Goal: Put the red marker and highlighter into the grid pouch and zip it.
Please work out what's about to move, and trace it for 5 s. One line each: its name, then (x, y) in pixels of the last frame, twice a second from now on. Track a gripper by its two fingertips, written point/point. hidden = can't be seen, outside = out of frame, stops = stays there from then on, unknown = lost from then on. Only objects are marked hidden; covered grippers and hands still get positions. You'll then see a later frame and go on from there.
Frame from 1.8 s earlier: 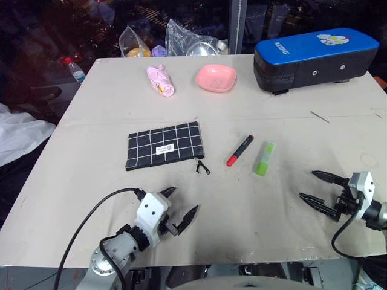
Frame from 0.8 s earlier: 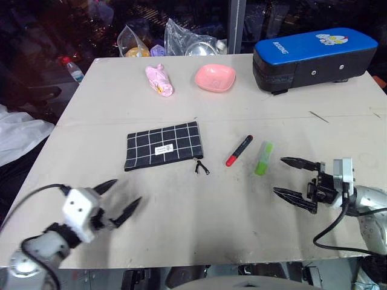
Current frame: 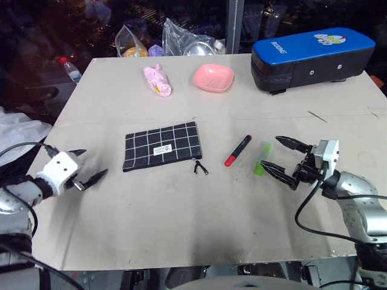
black grid pouch: (164, 146) (164, 147) (174, 144) (192, 140) (208, 130) (210, 125) (206, 123) (208, 124) (211, 128) (212, 130) (214, 130)
red and black marker: (239, 150) (239, 150) (239, 150) (239, 150) (247, 157) stops
left gripper: (86, 150)/(108, 169) (113, 145)/(121, 170) (141, 138)/(141, 166) (164, 155)/(164, 159) (173, 134)/(175, 137) (176, 130)/(178, 133) (174, 131)/(175, 133) (176, 135)/(178, 137) (176, 136)/(187, 144) (180, 135)/(195, 146) (186, 138)/(197, 146)
right gripper: (260, 161)/(275, 137) (258, 159)/(273, 136) (257, 160)/(272, 137) (257, 161)/(273, 138) (240, 158)/(256, 137) (232, 147)/(252, 134) (230, 142)/(252, 132) (232, 133)/(246, 125) (234, 129)/(241, 125) (232, 131)/(237, 127) (227, 134)/(232, 130)

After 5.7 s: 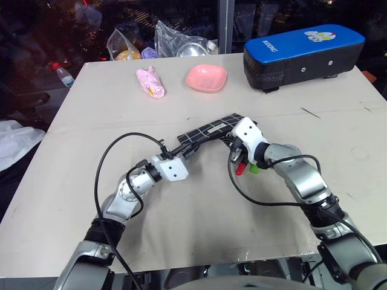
black grid pouch: (216, 130) (227, 133) (220, 129) (220, 128) (220, 129) (218, 126) (220, 127) (219, 128) (217, 128) (215, 128) (212, 128)
red and black marker: (248, 158) (248, 158) (248, 158) (248, 158) (248, 158) (248, 158) (248, 158) (247, 157) (246, 155) (235, 150) (226, 148)
left gripper: (193, 142)/(199, 144) (200, 140)/(204, 144) (195, 138)/(199, 141) (195, 136)/(199, 139) (196, 136)/(200, 139) (198, 135)/(201, 139) (198, 135)/(202, 138) (197, 136)/(201, 140) (196, 138)/(200, 141) (195, 140)/(199, 143) (194, 141)/(197, 144)
right gripper: (221, 138)/(225, 135) (201, 148)/(204, 144) (203, 162)/(221, 133) (231, 129)/(241, 122) (235, 126)/(239, 121) (231, 140)/(236, 112) (254, 146)/(276, 127) (244, 153)/(260, 141) (234, 161)/(244, 154) (227, 157)/(233, 152) (228, 150)/(233, 146)

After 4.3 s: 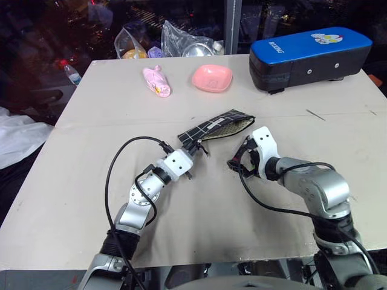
black grid pouch: (216, 129) (213, 128) (211, 127) (209, 127) (209, 126) (209, 124) (214, 126) (217, 125) stops
red and black marker: (240, 152) (227, 149) (224, 147) (220, 147) (232, 143) (245, 138) (248, 127) (224, 129) hidden hidden hidden
left gripper: (196, 139)/(200, 142) (194, 141)/(198, 144) (193, 141)/(197, 144) (192, 141)/(196, 144) (192, 140)/(196, 143) (192, 139)/(195, 142) (193, 136)/(196, 139) (198, 134)/(201, 137) stops
right gripper: (227, 162)/(234, 157) (226, 149)/(232, 144) (230, 153)/(236, 148) (221, 137)/(232, 131) (237, 142)/(244, 136) (253, 147)/(257, 141) (261, 133)/(263, 127) (231, 131)/(233, 120) (228, 136)/(233, 113) (243, 142)/(258, 118) (248, 163)/(265, 152)

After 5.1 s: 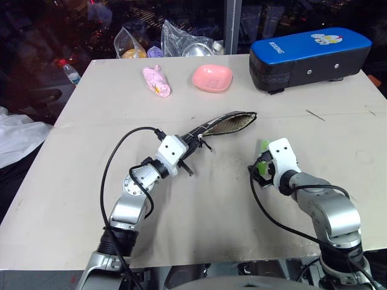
black grid pouch: (219, 126) (220, 126) (221, 123) (223, 120) (223, 117) (227, 123) (229, 121) (233, 125) (237, 129) stops
green highlighter: (263, 157) (263, 150) (252, 141) (240, 132) (229, 125) (231, 124) (230, 124) hidden hidden hidden hidden
left gripper: (198, 132)/(201, 137) (199, 132)/(203, 137) (202, 132)/(205, 137) (205, 132)/(208, 137) (207, 132)/(210, 137) (210, 133)/(213, 137) (211, 133)/(214, 137) (215, 135)/(218, 139) (219, 137)/(221, 142) stops
right gripper: (248, 167)/(265, 159) (261, 160)/(268, 155) (252, 149)/(256, 141) (242, 138)/(243, 127) (232, 130)/(230, 118) (233, 129)/(232, 116) (244, 127)/(240, 100) (233, 144)/(240, 124) (220, 154)/(237, 143) (219, 149)/(225, 144) (225, 146)/(227, 142)

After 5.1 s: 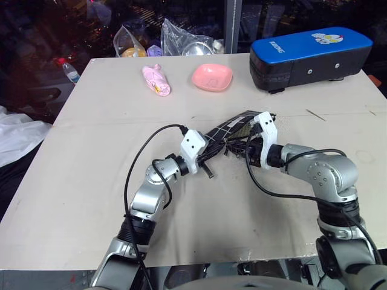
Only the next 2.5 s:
black grid pouch: (237, 129) (238, 128) (238, 129) (232, 130) (228, 134) (229, 135)
left gripper: (221, 138)/(223, 143) (223, 138)/(225, 143) (224, 140)/(227, 145) (217, 143)/(220, 147) (186, 143)/(206, 159) (169, 166)/(193, 181)
right gripper: (226, 146)/(228, 142) (239, 140)/(241, 136) (264, 130)/(266, 127) (271, 127)/(273, 124) (273, 152)/(288, 132) (300, 172)/(314, 154)

